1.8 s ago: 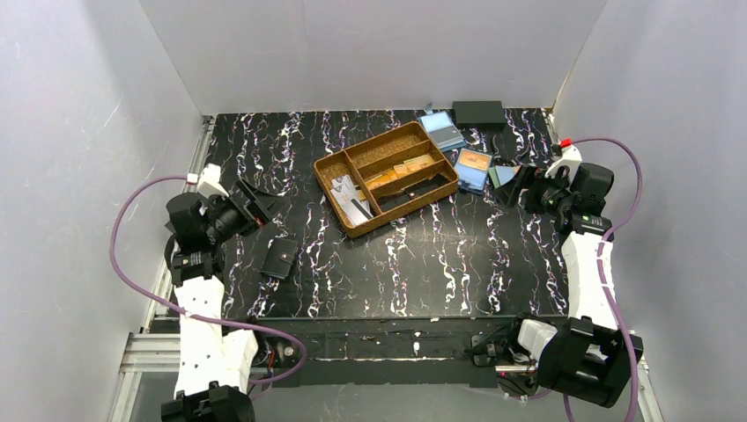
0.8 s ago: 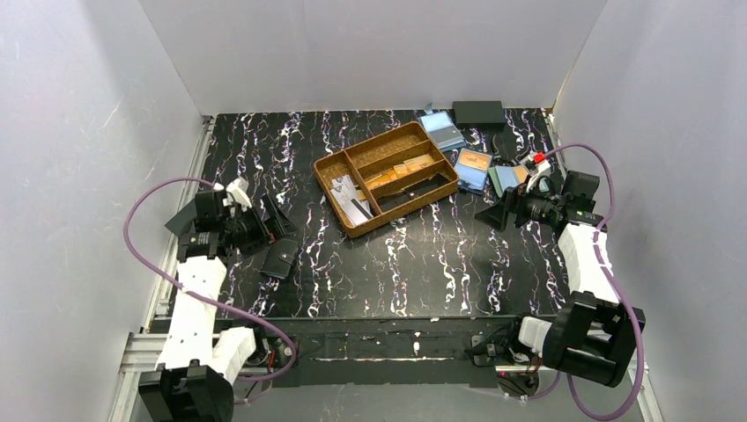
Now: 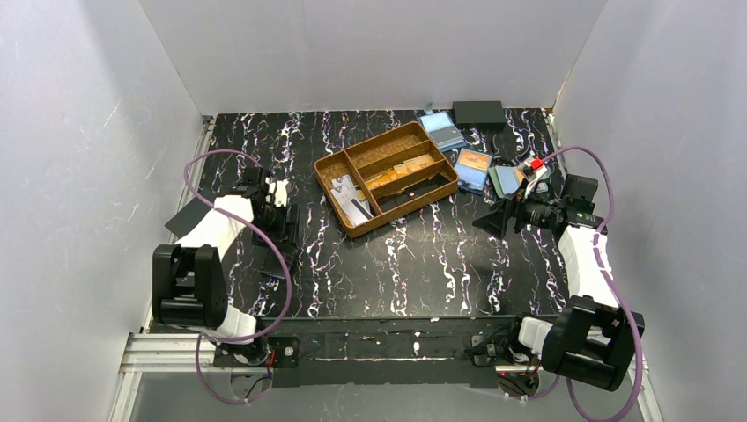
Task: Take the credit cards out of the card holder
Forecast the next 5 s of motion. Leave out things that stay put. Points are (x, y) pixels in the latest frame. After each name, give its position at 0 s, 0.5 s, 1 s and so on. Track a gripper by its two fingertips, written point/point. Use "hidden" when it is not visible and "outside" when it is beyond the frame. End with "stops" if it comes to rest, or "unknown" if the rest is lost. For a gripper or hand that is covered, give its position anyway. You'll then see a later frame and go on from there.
black card holder: (279, 258) (279, 258) (280, 259) (282, 261) (297, 259) (330, 269) (374, 280) (399, 280) (406, 279) stops
robot's left gripper: (277, 246)/(297, 247) (265, 239)/(284, 234) (273, 246)/(291, 239) (273, 247)/(288, 242) (282, 245)/(282, 245) (298, 241)/(298, 241) (336, 257)/(336, 257) (382, 265)/(382, 265) (394, 265)/(400, 261) (376, 271)/(402, 262) (360, 282)/(385, 282)
robot's right gripper: (473, 220)/(489, 207) (473, 222)/(489, 210) (473, 224)/(488, 211) (472, 224)/(487, 212) (472, 227)/(486, 215) (472, 228)/(485, 216) (458, 242)/(469, 222) (442, 273)/(442, 241) (429, 290)/(425, 256) (422, 291)/(419, 260) (413, 287)/(411, 268)

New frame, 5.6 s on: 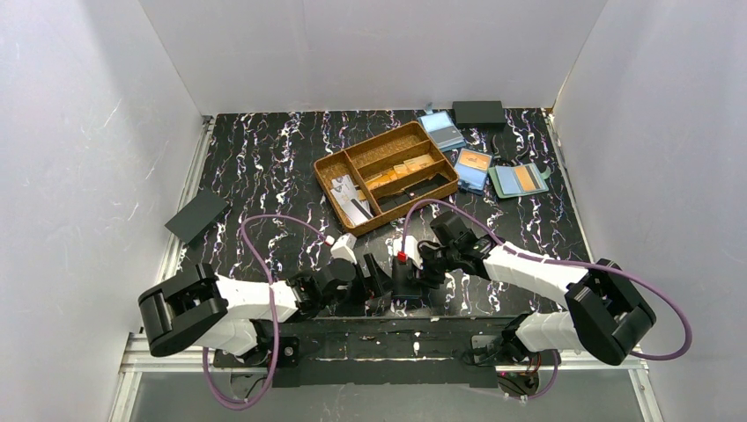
robot's left gripper: (377, 287)/(396, 284) (383, 286)/(401, 282) (384, 287)/(398, 283) (393, 289)/(403, 285) (400, 289)/(401, 289) (393, 293)/(399, 291) (390, 290)/(400, 288) (396, 283)/(414, 279) (395, 284)/(413, 278) (396, 285)/(410, 279) (401, 284)/(412, 279)
robot's right gripper: (412, 285)/(412, 272) (410, 279)/(410, 274) (412, 284)/(412, 279) (413, 282)/(413, 277) (413, 281)/(413, 277) (417, 278)/(417, 275) (420, 282)/(421, 262) (419, 279)/(419, 269) (418, 275)/(418, 274) (418, 269)/(419, 268) (416, 264)/(416, 263)

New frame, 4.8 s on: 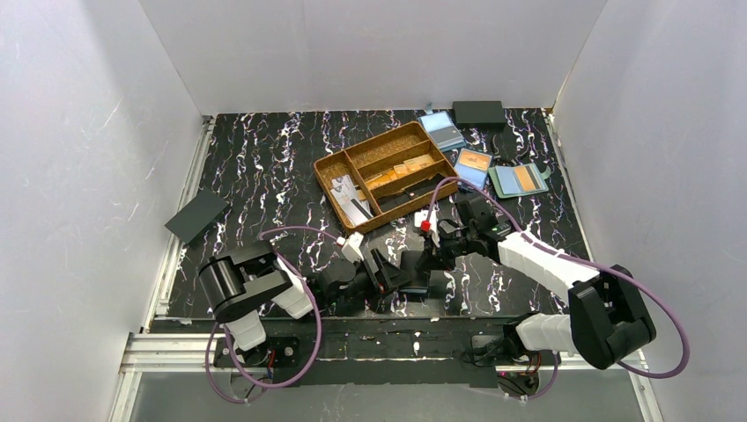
robot's left gripper: (396, 285)/(410, 279) (404, 286)/(412, 281) (394, 288)/(395, 288) (387, 289)/(391, 285) (373, 282)/(381, 280) (350, 275)/(370, 275) (360, 278)/(383, 284) (368, 278)/(393, 287) (369, 281)/(393, 290) stops
robot's right gripper: (417, 266)/(417, 265) (416, 265)/(416, 264) (418, 266)/(418, 265) (423, 270)/(423, 267) (427, 272)/(431, 256) (427, 269)/(435, 245) stops

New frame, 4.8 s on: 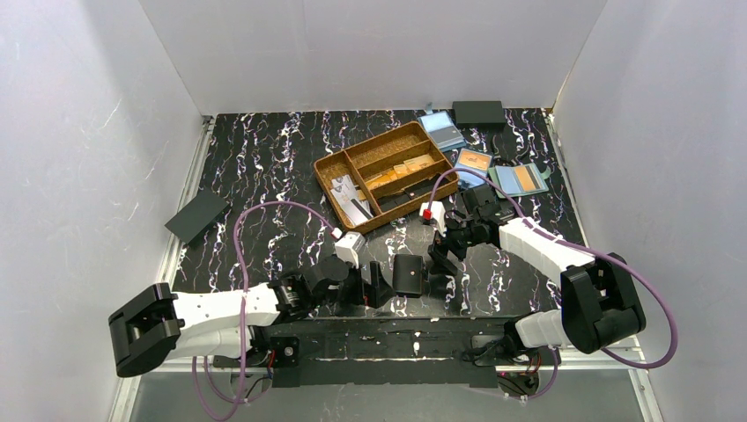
robot's left gripper: (370, 282)/(395, 292) (368, 285)/(394, 295) (370, 285)/(395, 296) (373, 279)/(398, 293) (375, 278)/(400, 295) (381, 276)/(404, 298) (388, 271)/(412, 293) (392, 271)/(421, 289) (390, 273)/(419, 291) (395, 275)/(425, 293) (397, 278)/(428, 291)

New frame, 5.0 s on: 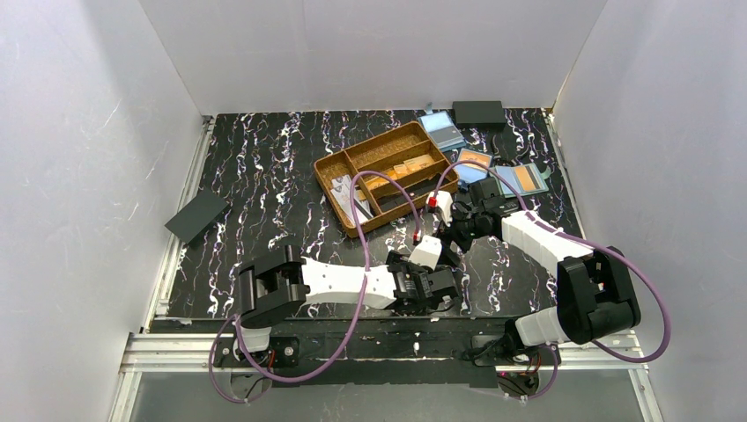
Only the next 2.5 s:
robot's left gripper: (394, 277)/(426, 289) (396, 277)/(425, 287) (394, 277)/(422, 286) (393, 274)/(414, 278) stops
robot's right gripper: (433, 261)/(443, 237) (435, 258)/(446, 234) (436, 257)/(448, 232) (432, 265)/(441, 240) (431, 266)/(439, 241) (427, 271)/(432, 248)

